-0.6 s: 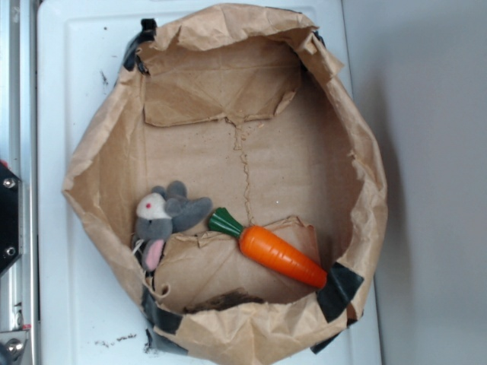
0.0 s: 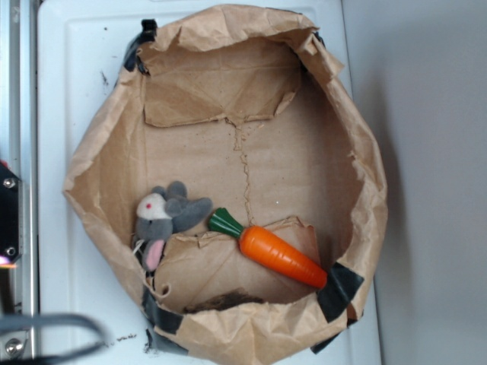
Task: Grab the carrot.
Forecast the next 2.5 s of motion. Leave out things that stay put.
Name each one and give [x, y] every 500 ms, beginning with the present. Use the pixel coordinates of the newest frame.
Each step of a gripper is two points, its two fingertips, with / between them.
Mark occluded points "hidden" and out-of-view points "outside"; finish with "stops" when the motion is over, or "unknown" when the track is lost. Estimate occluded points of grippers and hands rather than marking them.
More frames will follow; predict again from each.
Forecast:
black robot gripper: outside [228, 139]/[229, 217] [263, 148]/[251, 221] [269, 178]/[255, 240] [276, 208]/[259, 259] [282, 232]/[263, 274]

